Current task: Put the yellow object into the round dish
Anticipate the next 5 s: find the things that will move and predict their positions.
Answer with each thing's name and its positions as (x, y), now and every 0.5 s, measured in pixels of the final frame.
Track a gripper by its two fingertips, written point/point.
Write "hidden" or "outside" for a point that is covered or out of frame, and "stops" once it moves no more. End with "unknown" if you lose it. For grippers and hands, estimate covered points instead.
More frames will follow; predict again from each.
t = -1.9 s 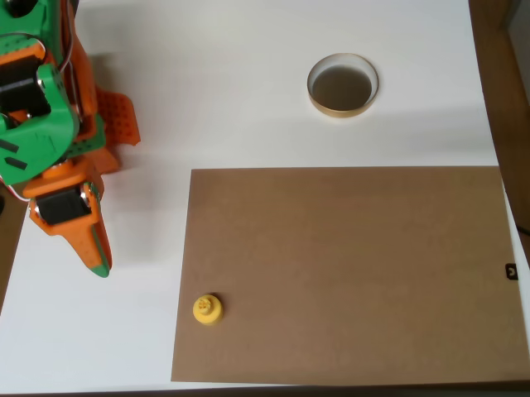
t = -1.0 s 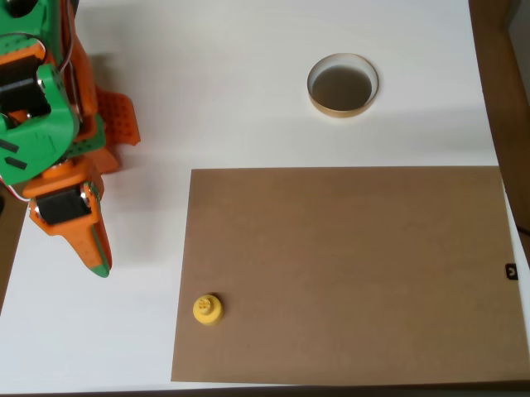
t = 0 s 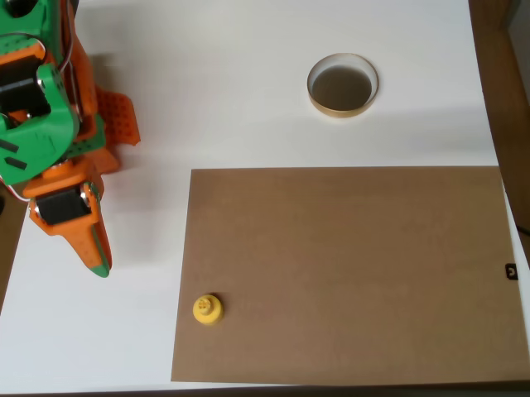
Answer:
gripper: (108, 274)/(108, 274) (108, 274)/(108, 274) (108, 274)/(108, 274) (108, 274)/(108, 274) (108, 274)/(108, 274) (108, 274)/(108, 274) (105, 277)/(105, 277) (114, 283)/(106, 302) (130, 275)/(139, 300) (166, 272)/(197, 309) (178, 279)/(211, 317)

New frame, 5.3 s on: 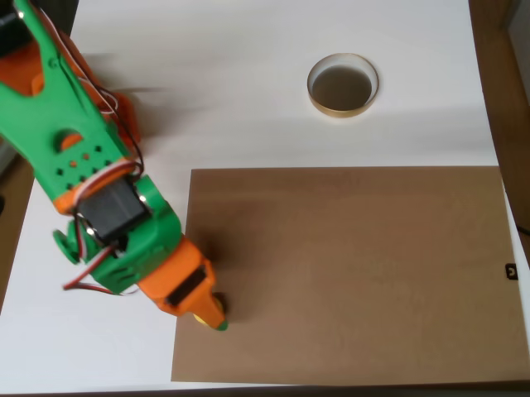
small yellow cylindrical peg: (208, 309) hidden hidden hidden (235, 226) (261, 139) (280, 97) (301, 64) (334, 70) (336, 74) (338, 79)
gripper: (185, 286)/(218, 322) (199, 300)/(225, 327) (203, 304)/(219, 321) (202, 302)/(213, 314) (233, 233)/(249, 239) (249, 126)/(266, 122) (249, 90)/(263, 84) (288, 75)/(302, 69) (325, 81)/(340, 74) (329, 82)/(343, 76) (327, 86)/(344, 79)

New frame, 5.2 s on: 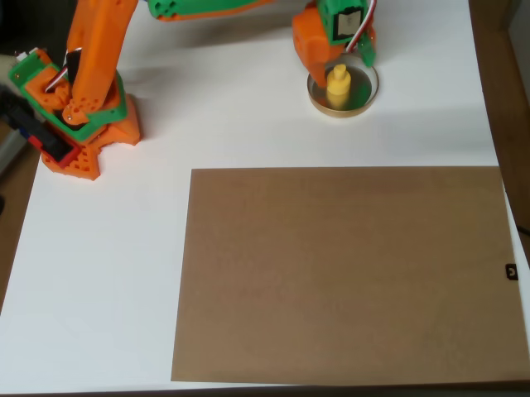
gripper: (326, 86)/(362, 71) (310, 84)/(361, 58) (238, 132)/(297, 104) (194, 213)/(256, 214) (144, 253)/(173, 277) (134, 270)/(141, 299) (125, 275)/(123, 297) (118, 277)/(117, 282) (101, 276)/(101, 276) stops

